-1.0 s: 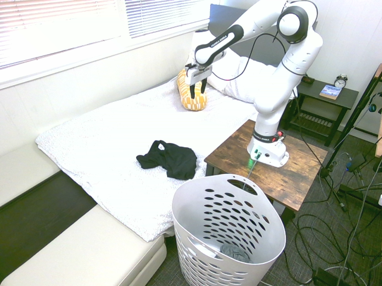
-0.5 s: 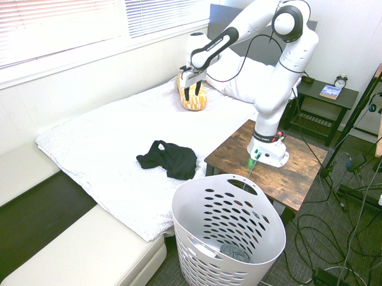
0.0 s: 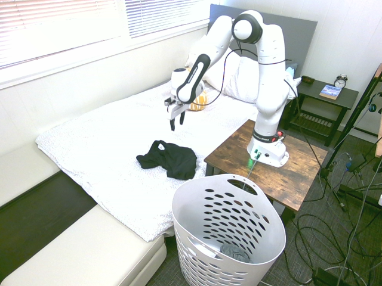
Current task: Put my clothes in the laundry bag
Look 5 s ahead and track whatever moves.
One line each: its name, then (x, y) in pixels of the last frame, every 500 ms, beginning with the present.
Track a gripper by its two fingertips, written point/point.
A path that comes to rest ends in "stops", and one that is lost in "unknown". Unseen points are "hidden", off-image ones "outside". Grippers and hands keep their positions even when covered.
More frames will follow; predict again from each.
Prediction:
black garment: (169, 160) (170, 160) (170, 160) (170, 159) (171, 158) (175, 155) (196, 142) (218, 130) (235, 140) (245, 185) (240, 202)
robot gripper: (173, 130)/(181, 125) (175, 156)/(183, 150) (175, 160)/(181, 154) (176, 154)/(181, 150) (177, 149)/(180, 146) (181, 139)/(183, 137) (201, 113)/(201, 111) (220, 87)/(219, 85) (237, 94)/(235, 92) (250, 149)/(247, 147) (243, 173)/(241, 170)

